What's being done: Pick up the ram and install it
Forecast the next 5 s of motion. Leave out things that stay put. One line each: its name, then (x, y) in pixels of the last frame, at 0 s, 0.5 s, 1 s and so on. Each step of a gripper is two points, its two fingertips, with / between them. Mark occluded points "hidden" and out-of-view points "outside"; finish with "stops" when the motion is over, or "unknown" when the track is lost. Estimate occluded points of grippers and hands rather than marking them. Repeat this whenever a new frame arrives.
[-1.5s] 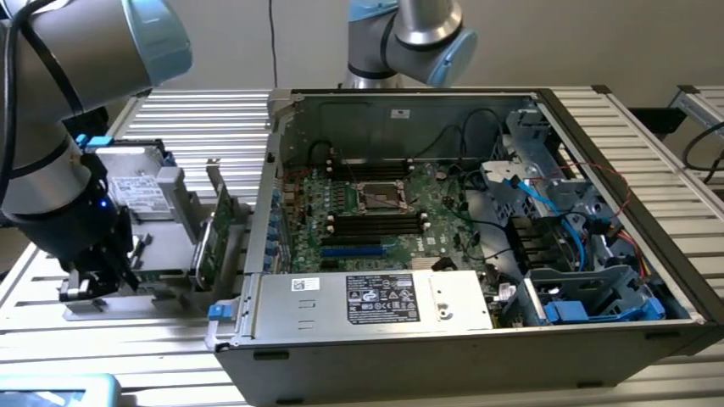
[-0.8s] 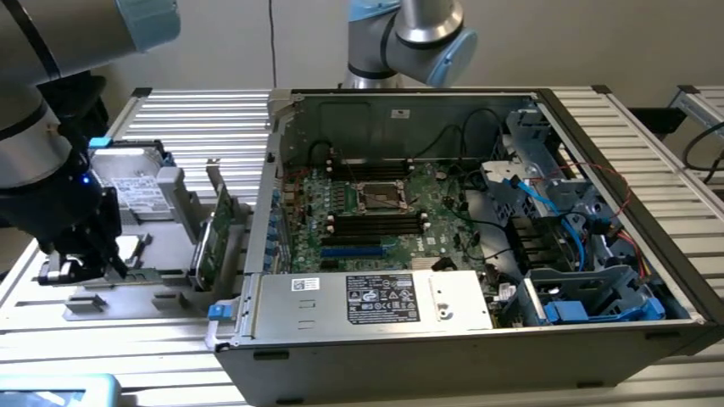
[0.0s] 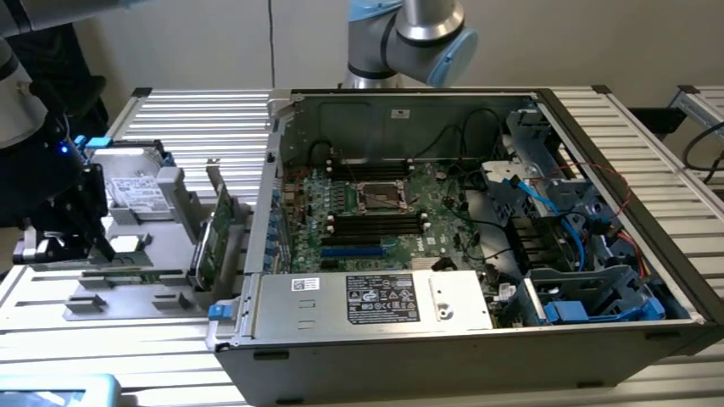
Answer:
green RAM stick: (88, 261) (89, 250) (89, 239) (100, 230) (119, 222) (137, 215) (158, 210) (179, 207) (200, 203) (221, 200) (245, 198)
gripper: (105, 259)/(105, 261) (103, 248)/(102, 250) (107, 236)/(106, 239) (115, 225)/(114, 227) (133, 211)/(132, 213) (154, 207)/(154, 209) (178, 206)/(178, 208) (202, 204)/(201, 206) (220, 199)/(220, 201) (242, 195)/(242, 198) (267, 195)/(267, 197)

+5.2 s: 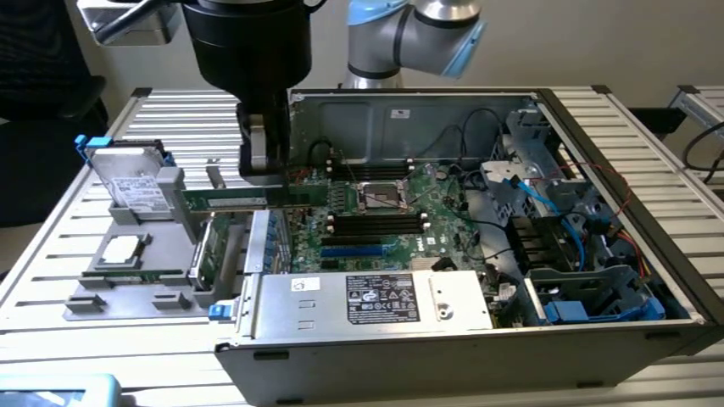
green RAM stick: (256, 198) (280, 197) (305, 195) (329, 191) (348, 185) (364, 179) (373, 167) (374, 155) (376, 145) (378, 137) (379, 135)
gripper: (277, 194)/(277, 196) (301, 193)/(301, 196) (326, 192)/(326, 195) (349, 188)/(349, 190) (370, 183)/(370, 185) (387, 176)/(387, 178) (392, 164)/(392, 166) (392, 152)/(392, 154) (393, 142)/(394, 144) (393, 133)/(394, 135) (393, 132)/(394, 134)

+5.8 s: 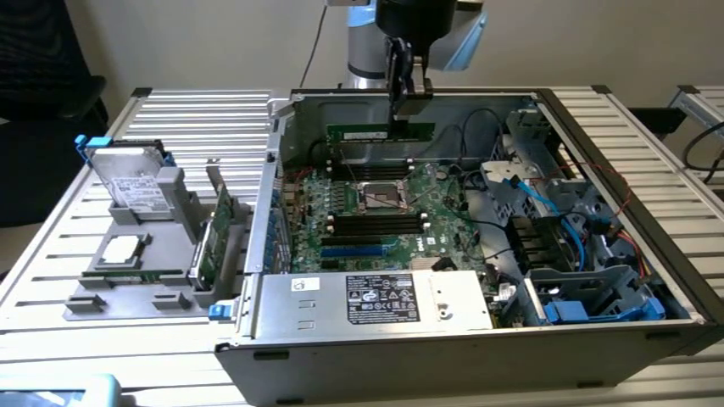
gripper: (396, 130)/(396, 132) (396, 129)/(396, 131) (395, 130)/(396, 131) (395, 133)/(395, 135) (394, 137)/(394, 139) (394, 140)/(394, 142) stops

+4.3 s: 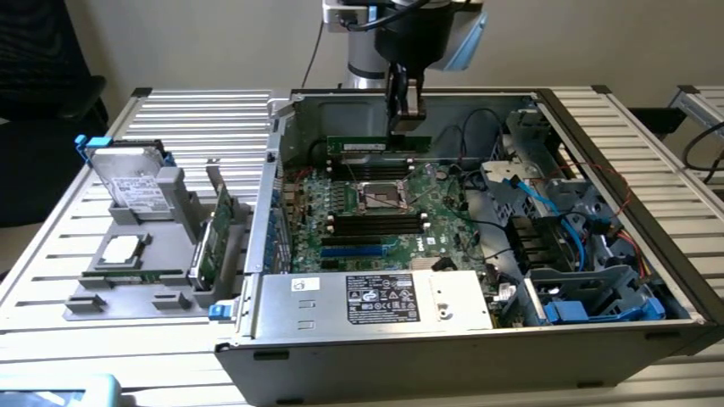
green RAM stick: (379, 146) (379, 147) (379, 149) (379, 153) (379, 157) (379, 159) (379, 165) (379, 169) (379, 173) (379, 177) (380, 180)
gripper: (394, 143)/(394, 144) (393, 143)/(394, 145) (393, 146)/(393, 148) (393, 150)/(393, 152) (393, 153)/(393, 155) (393, 158)/(394, 159) (393, 163)/(393, 164) (393, 167)/(393, 169) (393, 171)/(393, 173) (393, 175)/(394, 177) (393, 178)/(393, 180)

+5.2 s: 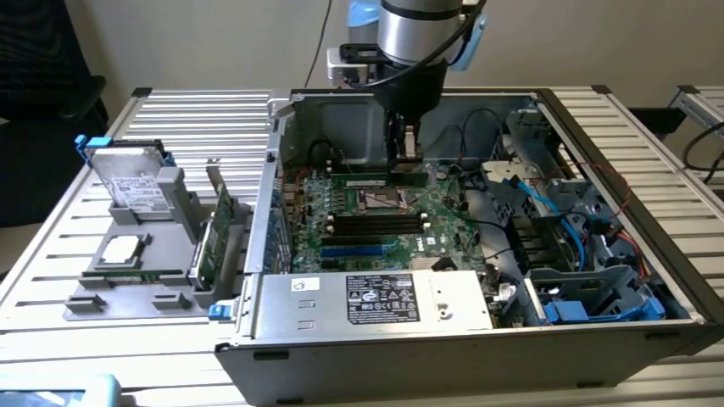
green RAM stick: (380, 181) (380, 185) (380, 189) (380, 192) (380, 196) (380, 200) (380, 204) (380, 207) stops
gripper: (393, 180)/(393, 181) (393, 184)/(393, 185) (393, 188)/(393, 190) (393, 192)/(393, 193) (393, 195)/(393, 197) (393, 199)/(393, 201) (393, 204)/(393, 205) (393, 206)/(393, 208) stops

